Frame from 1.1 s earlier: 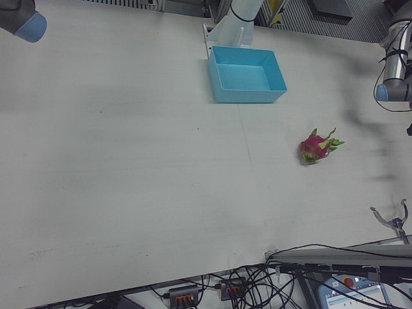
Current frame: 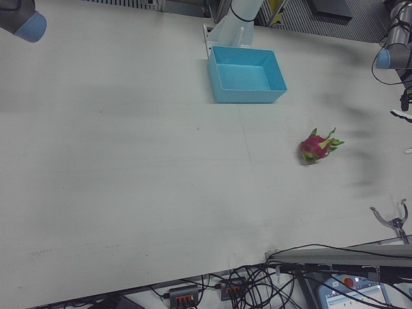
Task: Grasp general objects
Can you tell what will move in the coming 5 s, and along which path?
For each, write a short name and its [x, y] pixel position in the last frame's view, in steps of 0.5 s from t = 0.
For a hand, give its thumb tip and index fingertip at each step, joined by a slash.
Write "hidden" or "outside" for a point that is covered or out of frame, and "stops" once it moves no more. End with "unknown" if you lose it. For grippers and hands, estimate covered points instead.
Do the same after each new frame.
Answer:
pink dragon fruit: [317, 147] [317, 147] [317, 147] [317, 148] [317, 148] [316, 149] [316, 147] [317, 144] [314, 136] [307, 118] [298, 97]
white five-fingered robot hand: [391, 111]/[404, 153] [364, 117]/[378, 154] [340, 122]/[355, 158] [321, 127]/[337, 163] [315, 130]/[329, 164] [309, 132]/[322, 165] [307, 132]/[320, 162] [306, 131]/[322, 157] [304, 123]/[319, 147] [298, 104]/[310, 130] [291, 82]/[299, 108]

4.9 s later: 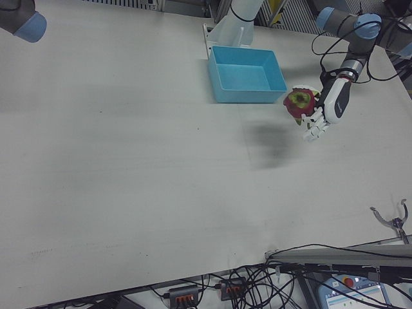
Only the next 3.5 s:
pink dragon fruit: [301, 104] [288, 72] [275, 41] [270, 30] [269, 30] [269, 30] [266, 51] [263, 80]
white five-fingered robot hand: [294, 88]/[303, 116] [281, 61]/[285, 80] [269, 34]/[267, 45] [266, 23]/[262, 27] [267, 22]/[264, 20] [269, 20]/[265, 13] [289, 37]/[278, 44] [317, 61]/[297, 91]

